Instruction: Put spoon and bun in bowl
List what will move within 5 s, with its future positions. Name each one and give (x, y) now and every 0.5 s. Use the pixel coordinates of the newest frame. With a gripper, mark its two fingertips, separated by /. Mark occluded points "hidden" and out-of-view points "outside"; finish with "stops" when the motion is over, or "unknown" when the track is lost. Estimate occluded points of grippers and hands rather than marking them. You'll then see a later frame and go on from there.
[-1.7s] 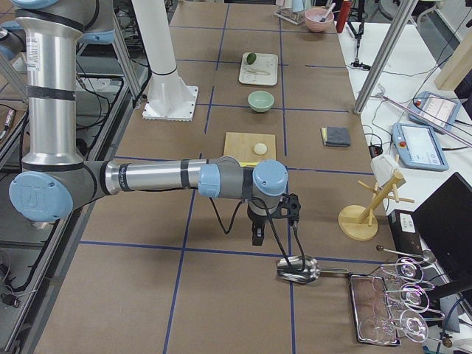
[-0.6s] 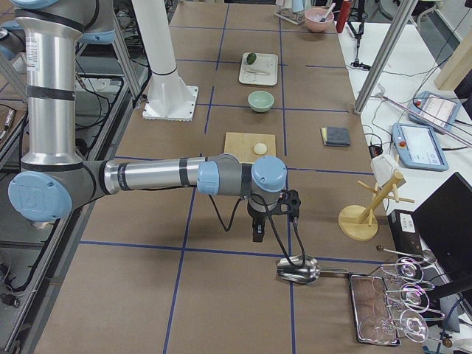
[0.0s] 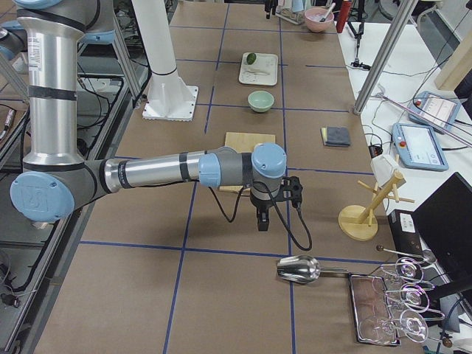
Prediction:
white spoon: (257, 72) (257, 72) (257, 72) (257, 72) (258, 72) (260, 73) (261, 73) (263, 81) (265, 90) (265, 101) (266, 103)
robot's left gripper: (272, 14)/(267, 18) (269, 40)/(265, 45) (263, 58)/(260, 65) (260, 66)/(256, 73) (260, 68)/(257, 75) (260, 72)/(259, 74) (263, 73)/(263, 74) (265, 87)/(265, 89) (269, 97)/(269, 98) (268, 100)/(267, 102) (268, 88)/(263, 94)
robot's right gripper: (260, 201)/(261, 227) (259, 197)/(262, 222) (259, 195)/(262, 220) (258, 195)/(261, 219) (258, 194)/(261, 219) (257, 195)/(260, 219) (256, 194)/(259, 219) (256, 192)/(259, 217) (255, 181)/(257, 204) (255, 162)/(255, 183) (256, 146)/(255, 163)

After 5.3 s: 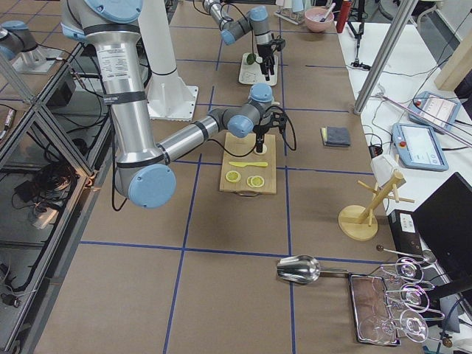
round pale bun: (260, 148) (260, 148) (260, 148) (261, 139) (262, 116) (262, 97) (261, 98) stops
robot's left gripper: (272, 77)/(267, 83) (275, 59)/(270, 66) (275, 57)/(270, 64) (274, 57)/(269, 64) (275, 45)/(269, 52) (278, 34)/(272, 41) (278, 33)/(272, 41) (277, 33)/(271, 41) (278, 24)/(271, 32) (282, 2)/(274, 9) outside
robot's right gripper: (260, 137)/(259, 153) (261, 138)/(259, 152) (259, 144)/(258, 154) (260, 138)/(260, 140) (261, 106)/(261, 107) (261, 95)/(261, 97) (262, 93)/(260, 98) (262, 90)/(257, 103) (266, 110)/(261, 124) (272, 152)/(269, 171) (261, 193)/(262, 216)

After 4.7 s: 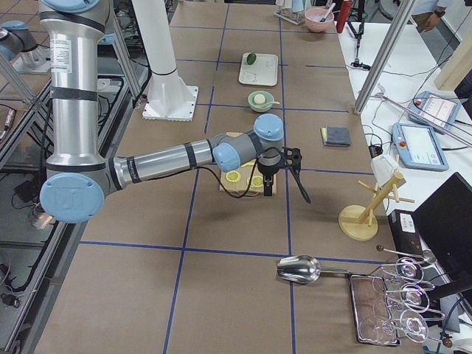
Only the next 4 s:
robot's left gripper: outside/(274, 0) outside stops
robot's right gripper: (269, 171)/(268, 192) (256, 203)/(258, 228) (254, 204)/(255, 229) (254, 203)/(253, 228) (252, 206)/(251, 231) (253, 204)/(252, 230) (254, 203)/(254, 229) stops

